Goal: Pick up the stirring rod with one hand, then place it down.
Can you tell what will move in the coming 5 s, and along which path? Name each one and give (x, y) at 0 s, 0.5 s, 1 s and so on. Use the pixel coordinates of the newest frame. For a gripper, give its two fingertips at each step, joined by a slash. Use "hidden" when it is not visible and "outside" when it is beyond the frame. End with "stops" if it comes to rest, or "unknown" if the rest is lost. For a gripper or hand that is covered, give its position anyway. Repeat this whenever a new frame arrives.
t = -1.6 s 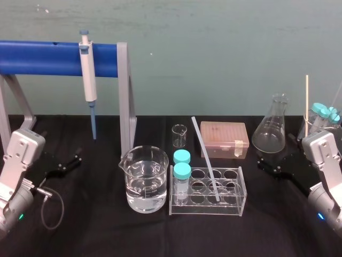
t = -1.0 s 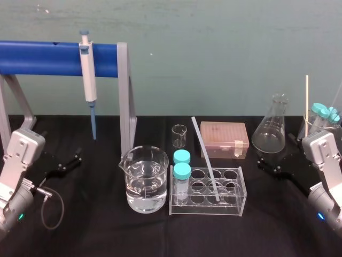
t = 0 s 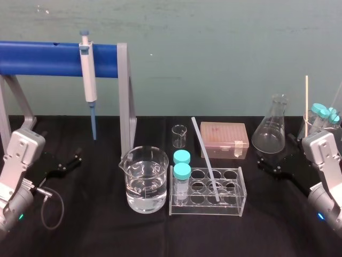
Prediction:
white stirring rod: (206, 159) (206, 159) (206, 159) (206, 159) (206, 159) (206, 159) (206, 159) (206, 155) (211, 138) (222, 113) (231, 93)
robot's right gripper: (257, 152)/(287, 137) (244, 124)/(273, 113) (194, 109)/(219, 98) (174, 128)/(197, 117) (175, 138)/(199, 126) (177, 136)/(197, 126) (183, 133)/(192, 128) (188, 132)/(190, 130) (193, 116)/(196, 114) (206, 97)/(209, 96) (225, 57)/(228, 55)

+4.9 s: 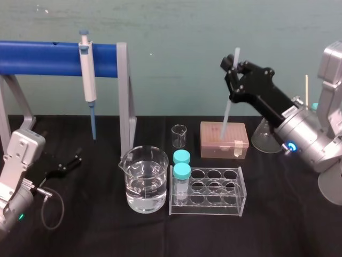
white stirring rod: (230, 93) (232, 93) (233, 92) (232, 92) (232, 93) (232, 92) (231, 92) (229, 102) (223, 125) (218, 139) (215, 151)
robot's right gripper: (222, 60)/(225, 58) (226, 58)/(229, 56) (225, 59)/(228, 57) (224, 60)/(227, 58) (224, 60)/(227, 58) (224, 58)/(226, 57) (223, 59)/(225, 58) (220, 68)/(222, 66) (211, 98)/(213, 96) (205, 110)/(207, 108) (201, 125)/(203, 123)

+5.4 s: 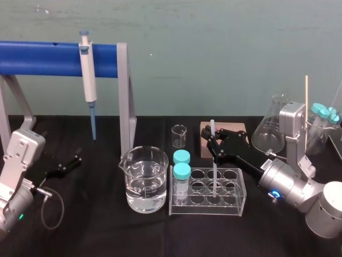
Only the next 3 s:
white stirring rod: (214, 158) (213, 159) (208, 158) stops
robot's right gripper: (201, 131)/(203, 130) (200, 131)/(203, 129) (193, 134)/(207, 124) (190, 137)/(212, 121) (247, 102)/(278, 96) (254, 131)/(284, 127) (255, 128)/(285, 124)

